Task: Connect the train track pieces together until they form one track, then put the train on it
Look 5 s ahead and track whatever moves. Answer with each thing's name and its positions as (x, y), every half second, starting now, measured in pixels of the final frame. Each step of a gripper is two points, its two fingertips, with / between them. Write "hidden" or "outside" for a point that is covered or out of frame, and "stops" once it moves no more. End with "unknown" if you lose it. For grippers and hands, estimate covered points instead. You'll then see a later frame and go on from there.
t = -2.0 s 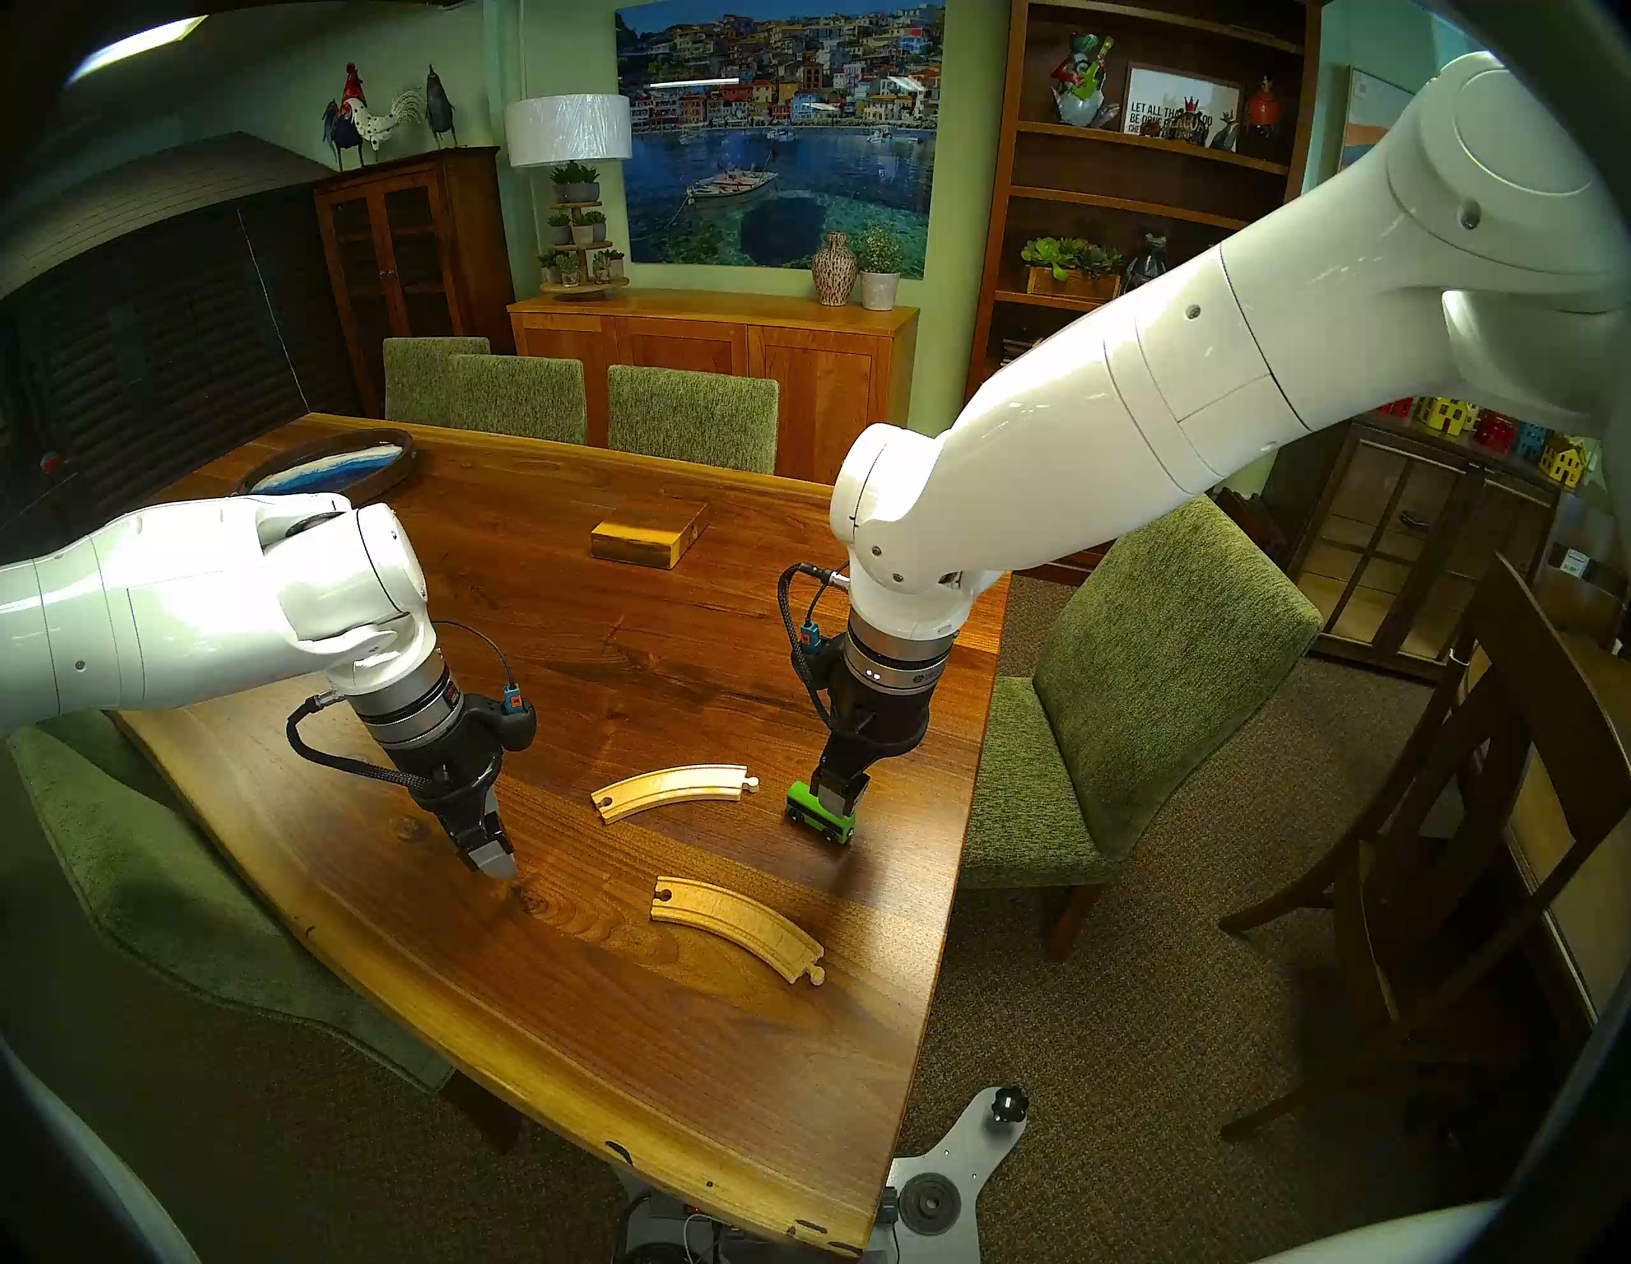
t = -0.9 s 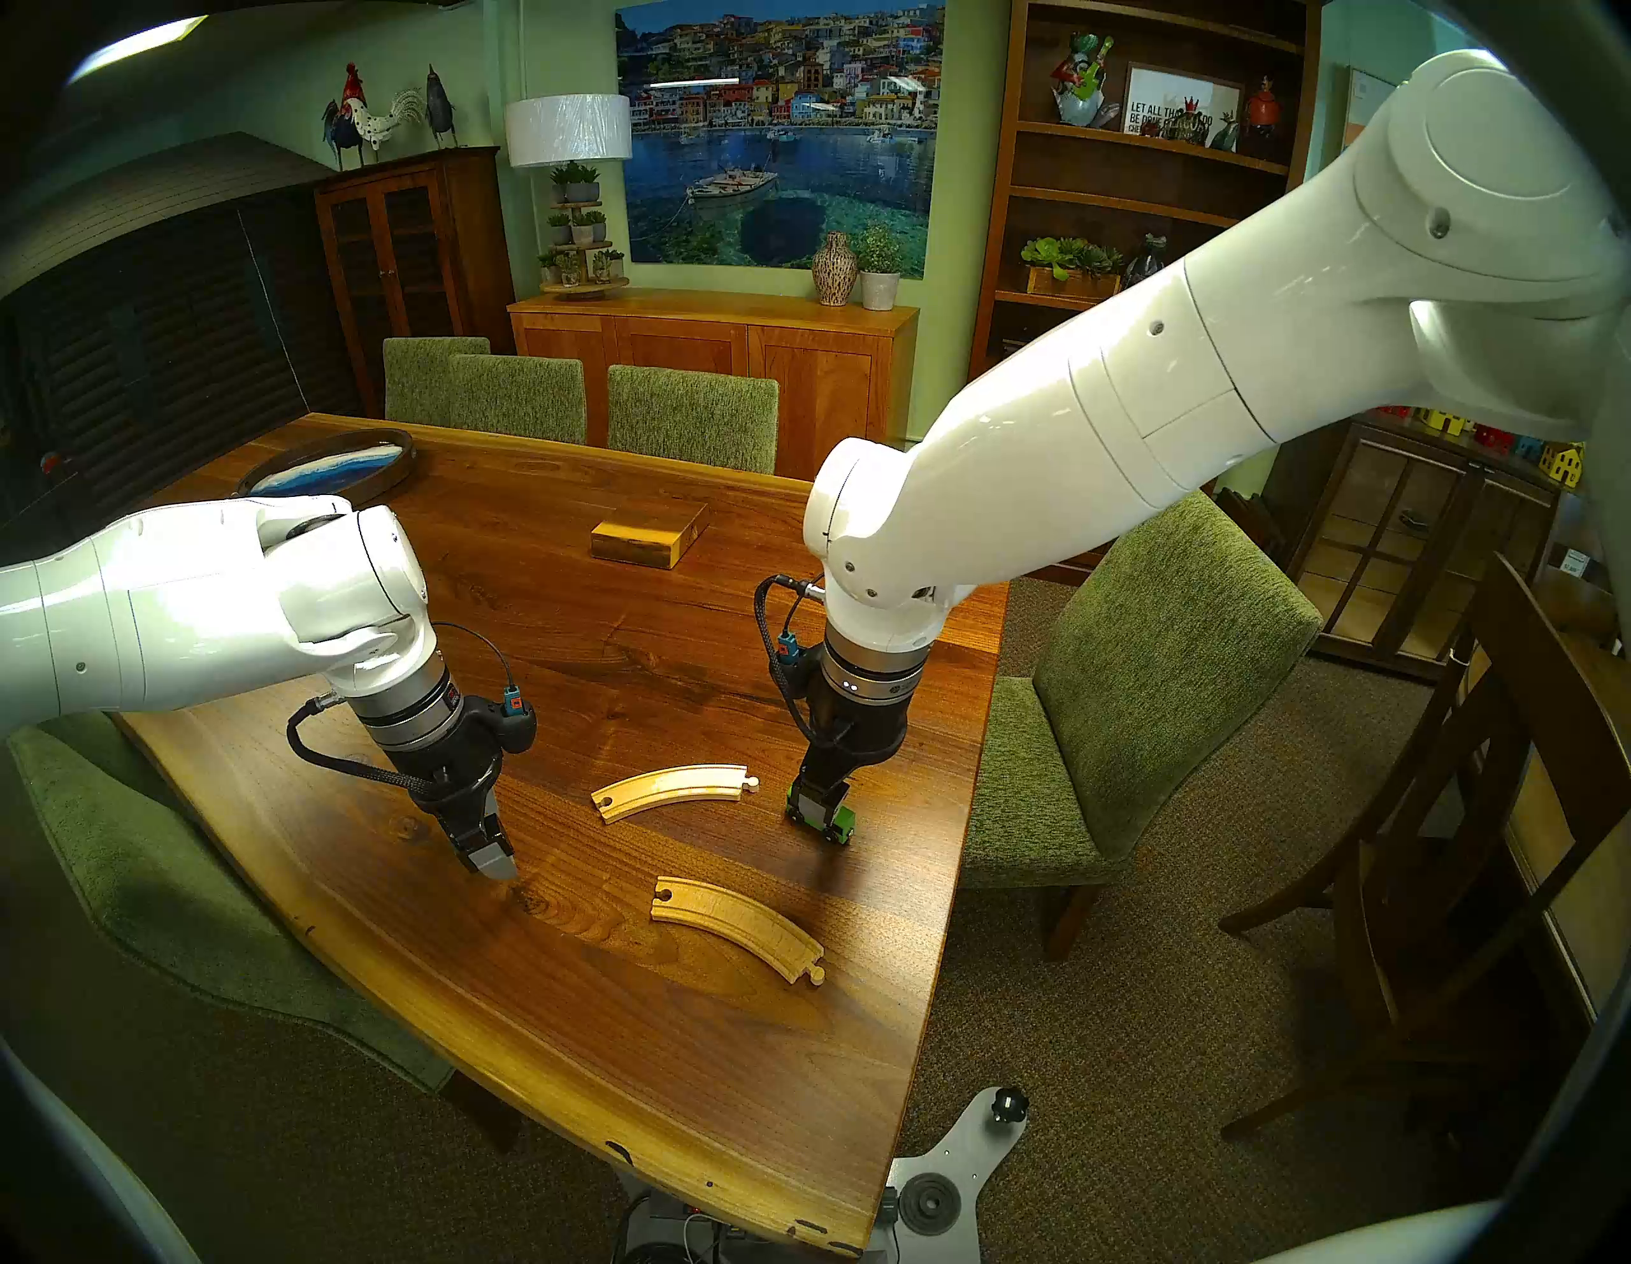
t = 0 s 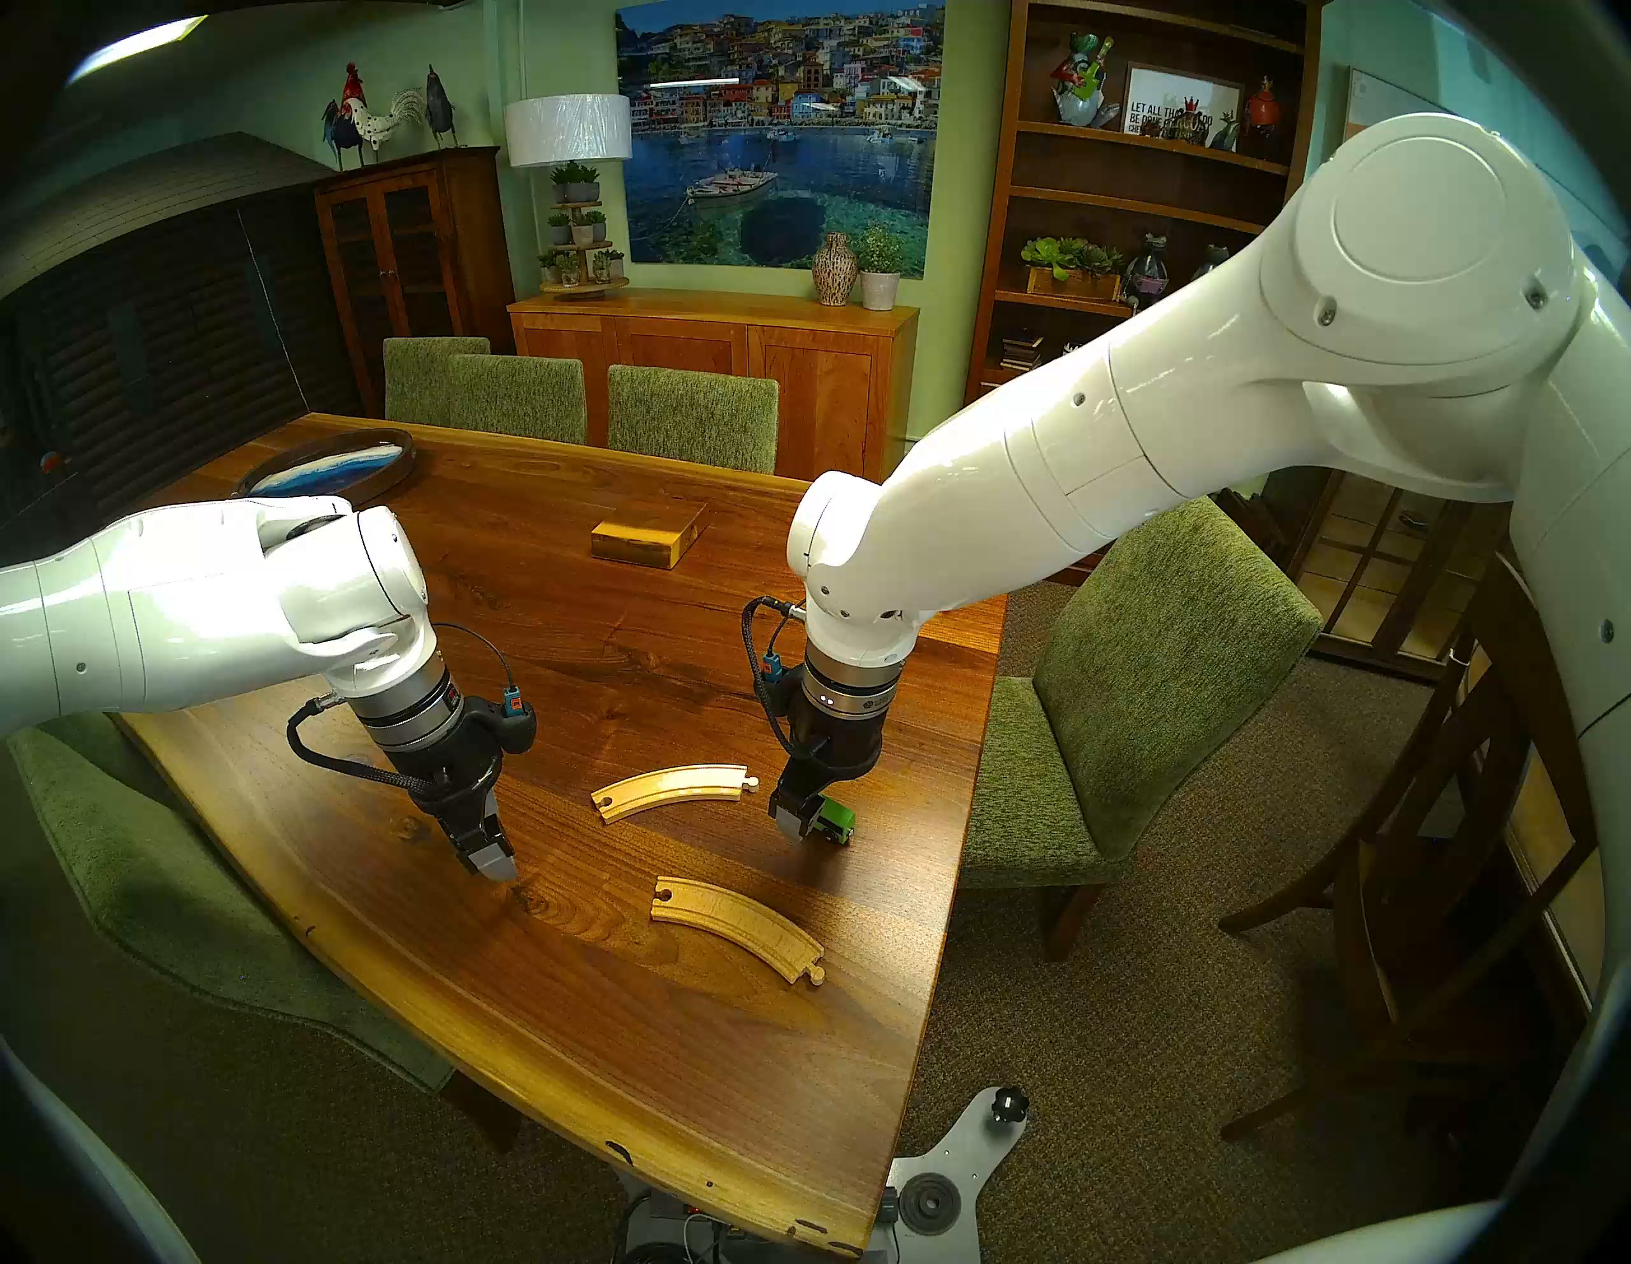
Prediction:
green toy train: (821, 816) (821, 816) (821, 817) (828, 806) (843, 768) (849, 735) (849, 743) stops
robot's right gripper: (846, 758)/(804, 814) (844, 762)/(804, 817) (844, 769)/(808, 817) (833, 785)/(825, 796) (849, 740)/(845, 745) (861, 704)/(859, 707) (857, 722)/(855, 725) (859, 720)/(845, 738) (865, 705)/(829, 750) (851, 698)/(816, 747) (789, 781)/(759, 845)

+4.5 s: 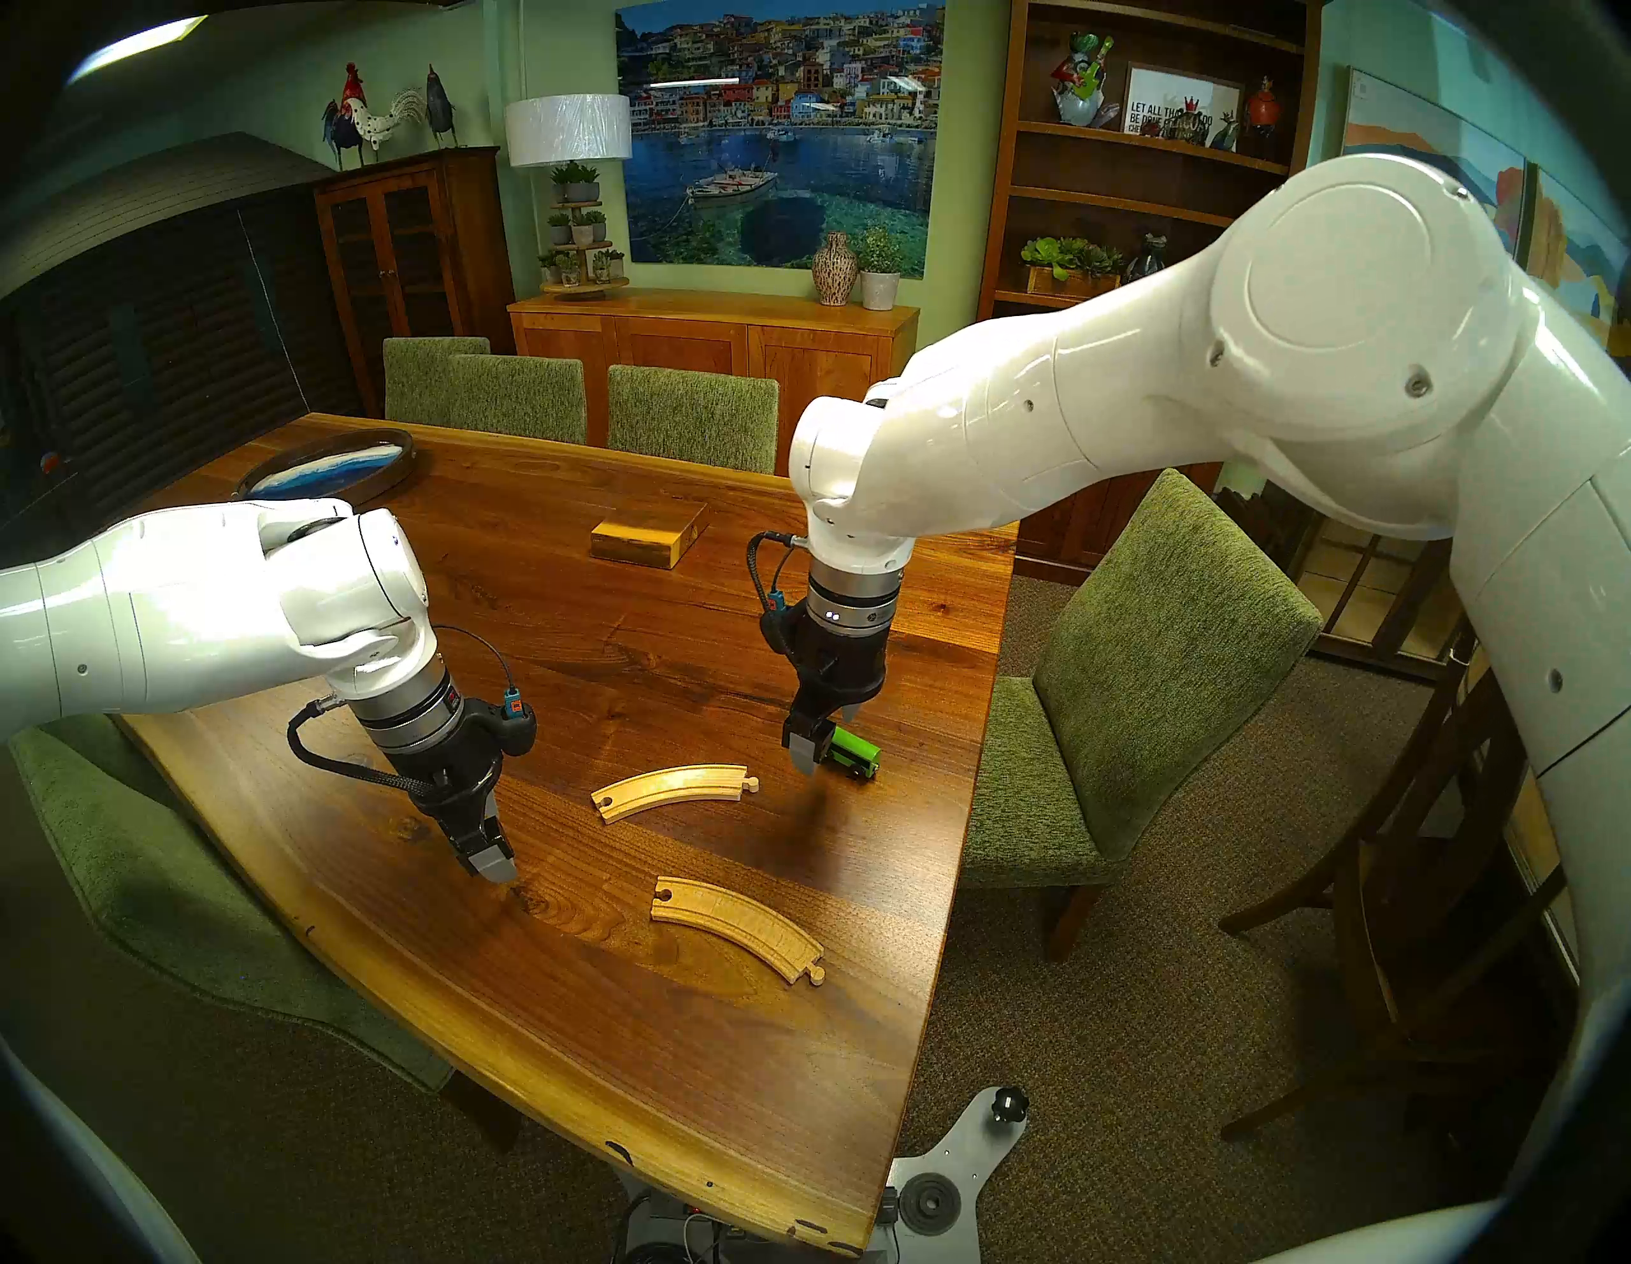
curved wooden track piece: (742, 922) (742, 922) (742, 922) (742, 922) (742, 922) (742, 922) (742, 922) (742, 922) (742, 922) (750, 918) (775, 900)
robot's right gripper: (851, 698)/(816, 747) (789, 781)/(759, 845) (792, 856)/(769, 941) (799, 900)/(778, 995) (799, 870)/(762, 954) (807, 846)/(754, 918) (804, 853)/(747, 925) (814, 865)/(760, 936) (811, 879)/(759, 948) (800, 889)/(759, 940) (822, 905)/(808, 922)

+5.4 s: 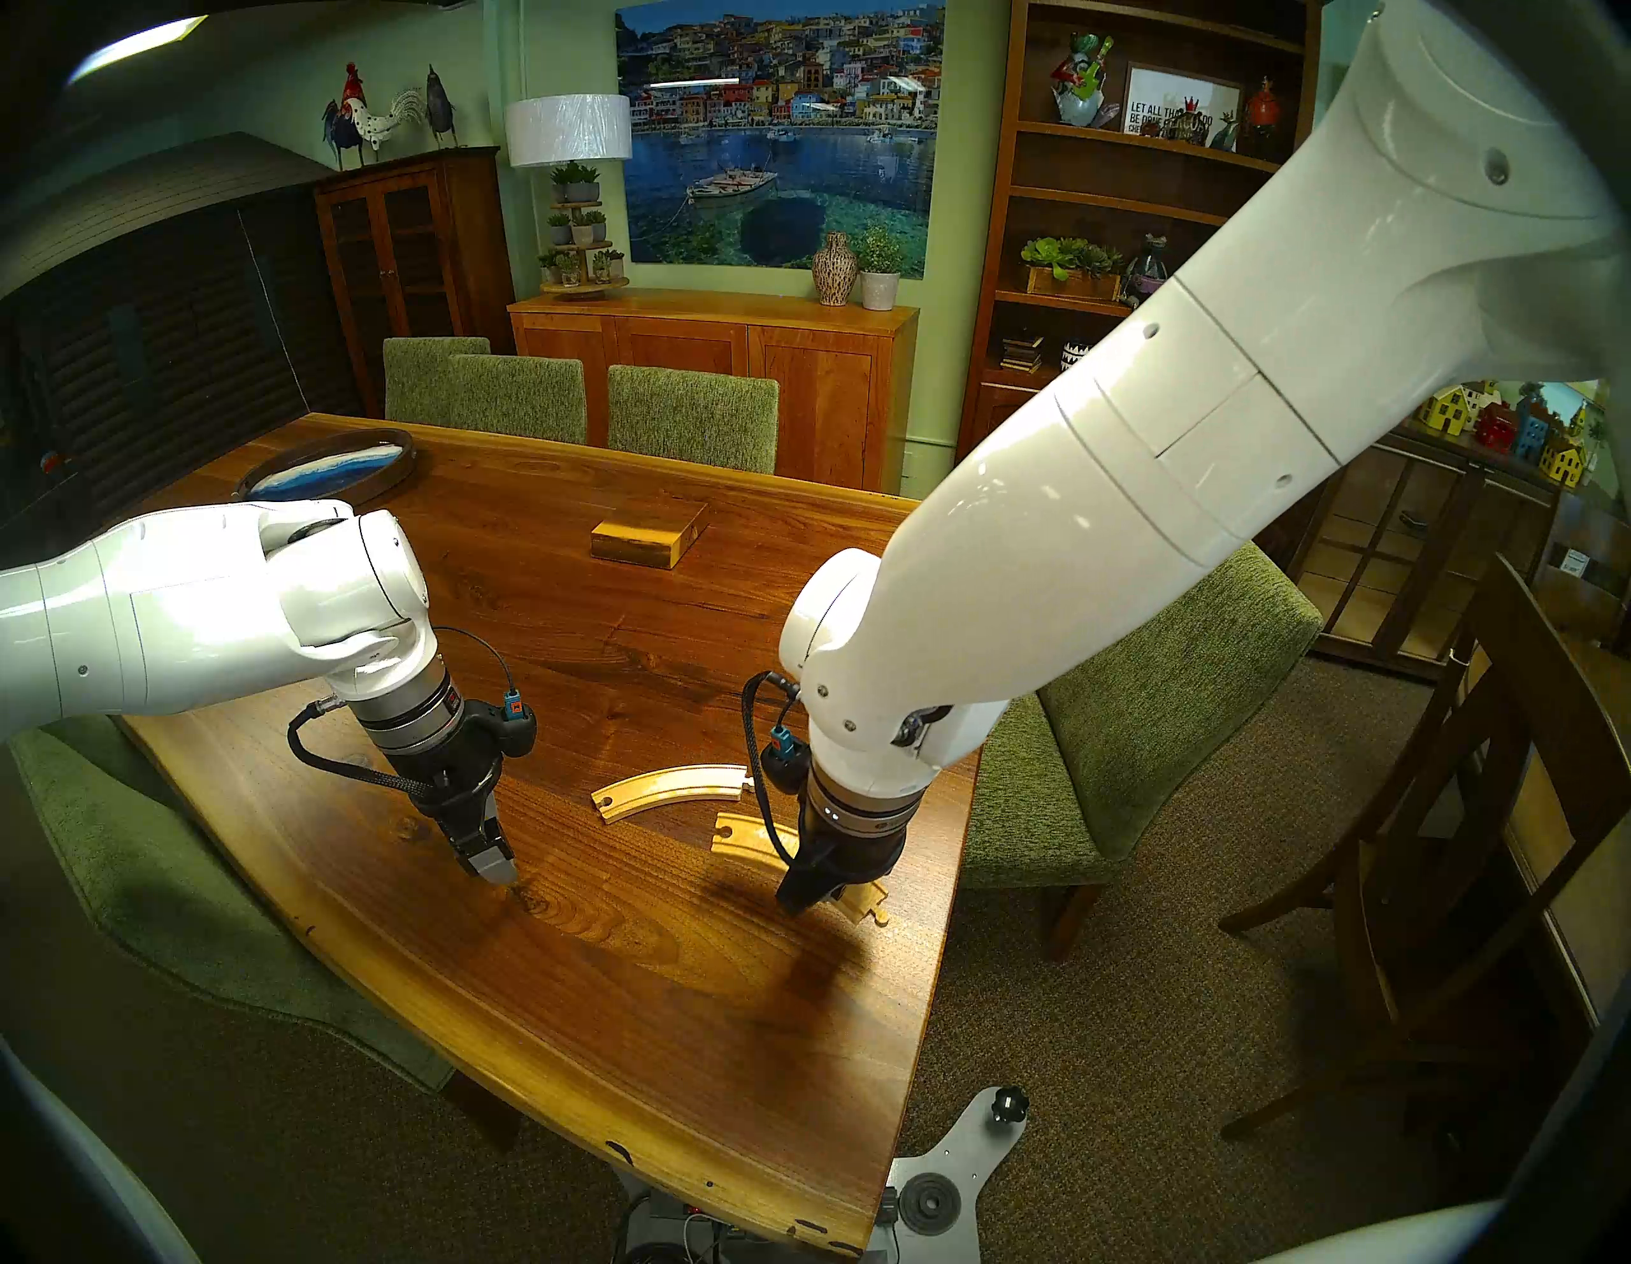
curved wooden track piece: (805, 859) (833, 818) stops
robot's left gripper: (483, 796)/(498, 853) (483, 796)/(498, 853) (483, 796)/(498, 853) (487, 785)/(503, 841) (525, 746)/(538, 803) (573, 744)/(582, 804) (594, 734)/(603, 793) (613, 733)/(621, 791) (618, 735)/(627, 793) (619, 743)/(628, 800) (624, 762)/(627, 781)
robot's right gripper: (847, 859)/(833, 876) (875, 813)/(861, 828) stops

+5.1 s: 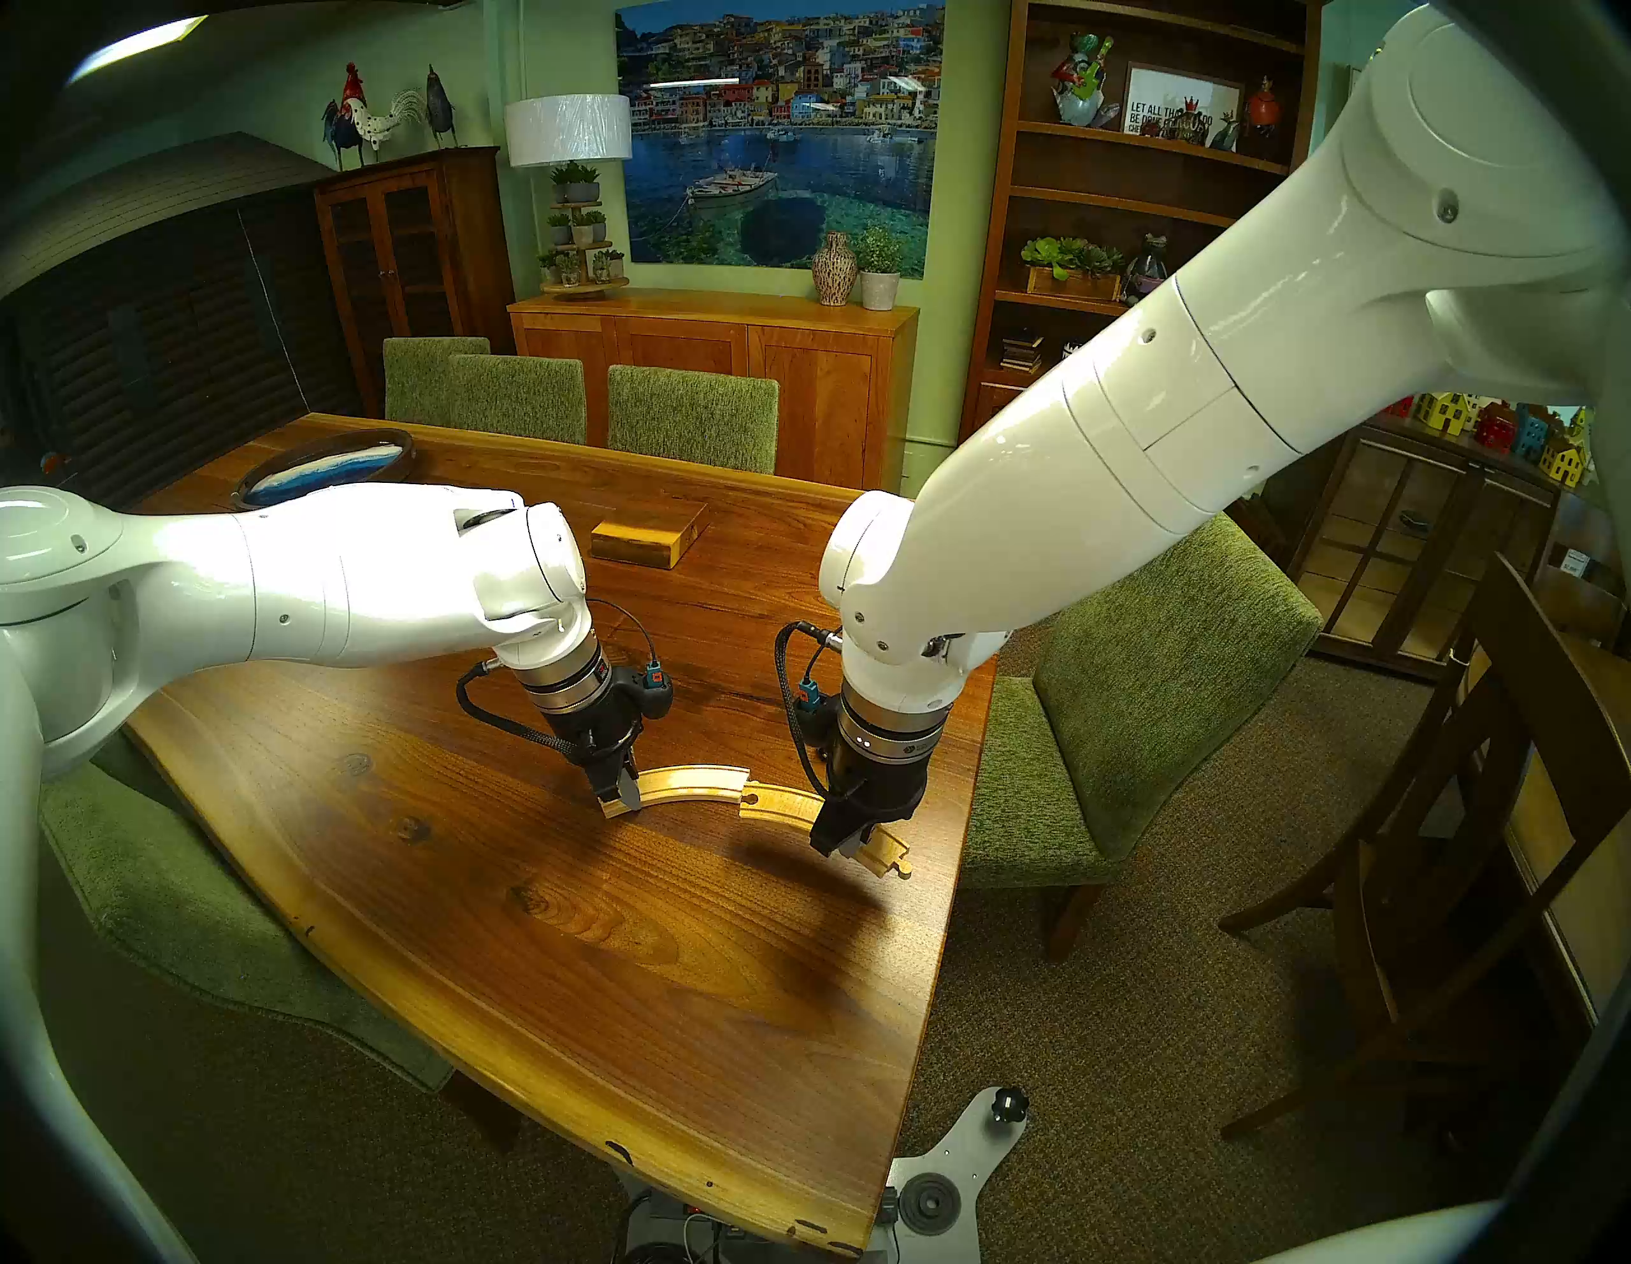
robot's right gripper: (870, 813)/(862, 823) (870, 813)/(862, 823) (870, 813)/(862, 823) (861, 801)/(852, 810) (848, 797)/(839, 807) (844, 797)/(835, 807) (849, 784)/(840, 793) (836, 794)/(827, 802) stops

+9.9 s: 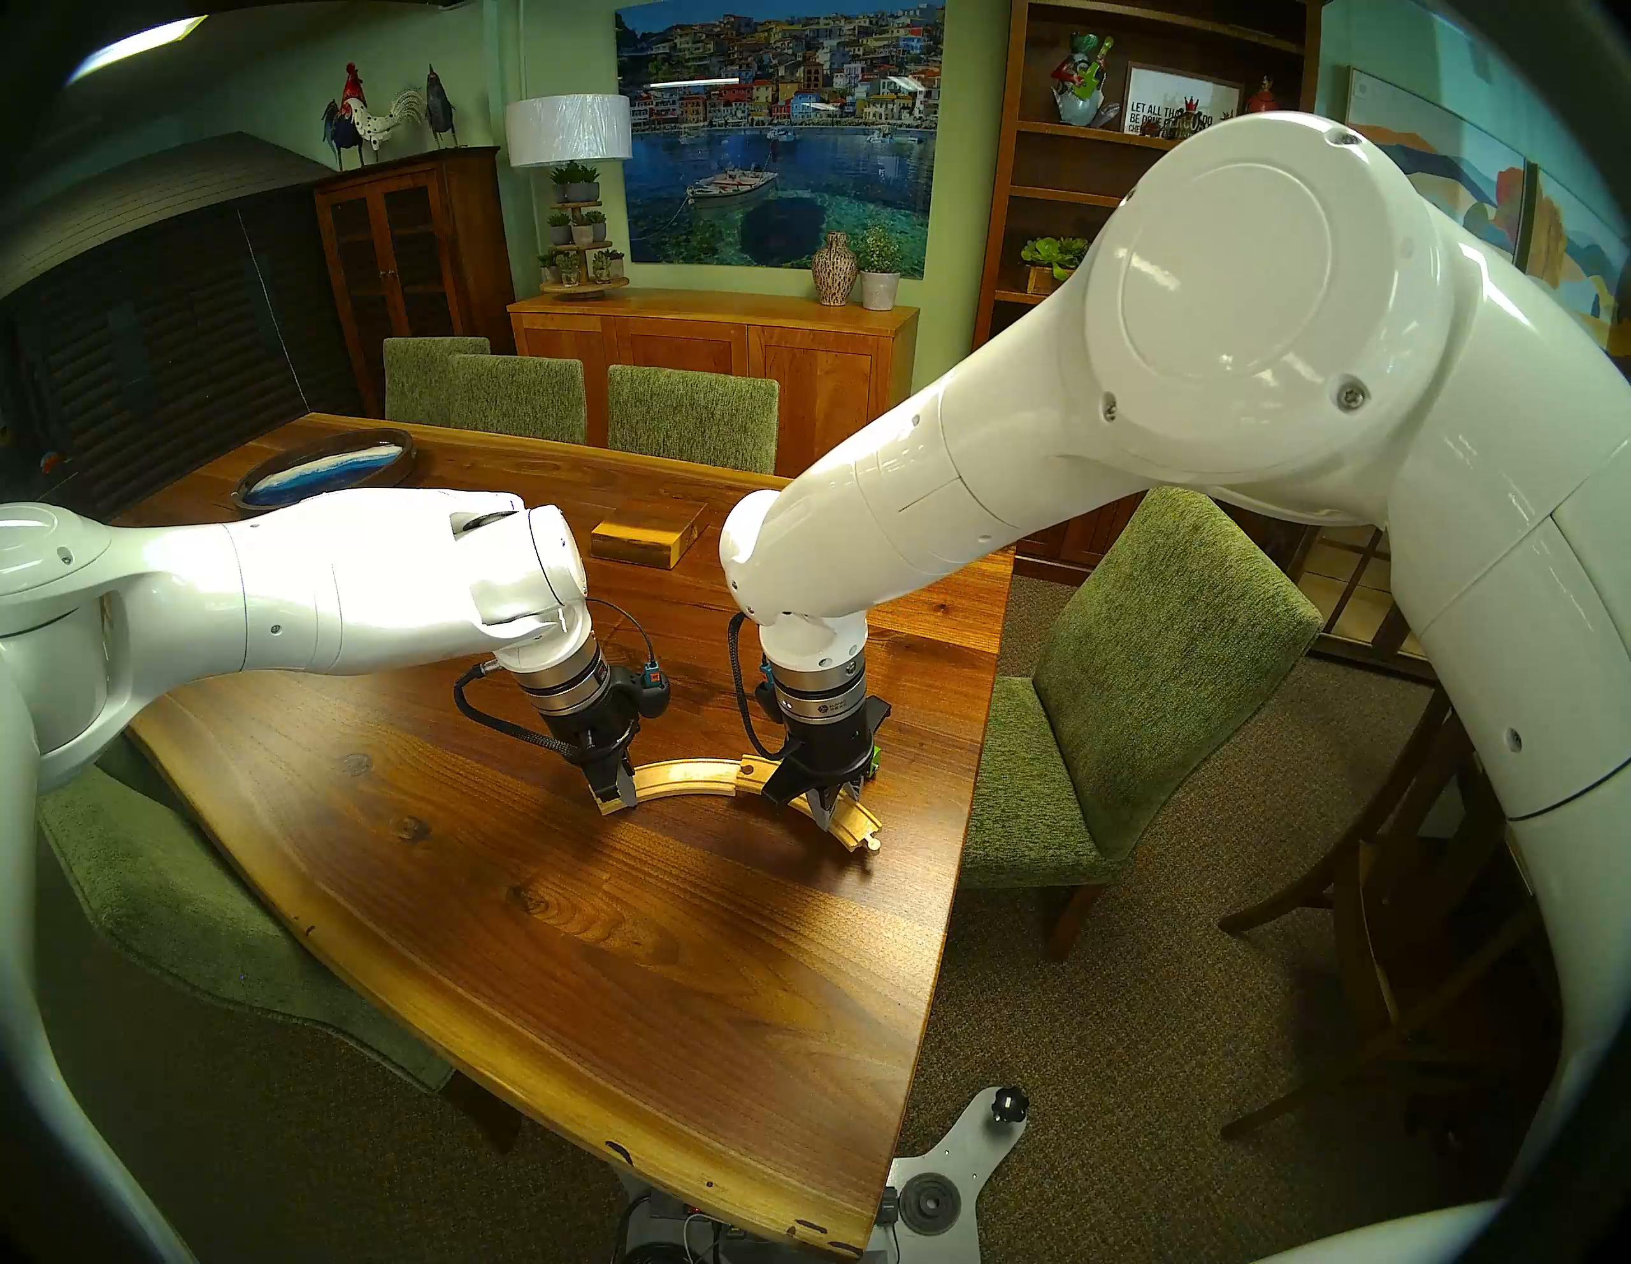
robot's right gripper: (840, 788)/(831, 796) (845, 791)/(835, 800) (840, 797)/(829, 805) (837, 796)/(827, 804) (832, 796)/(822, 803) (830, 795)/(820, 804) (840, 793)/(805, 823) (841, 790)/(800, 825) (828, 778)/(798, 804) (831, 763)/(788, 803) (819, 756)/(779, 794)

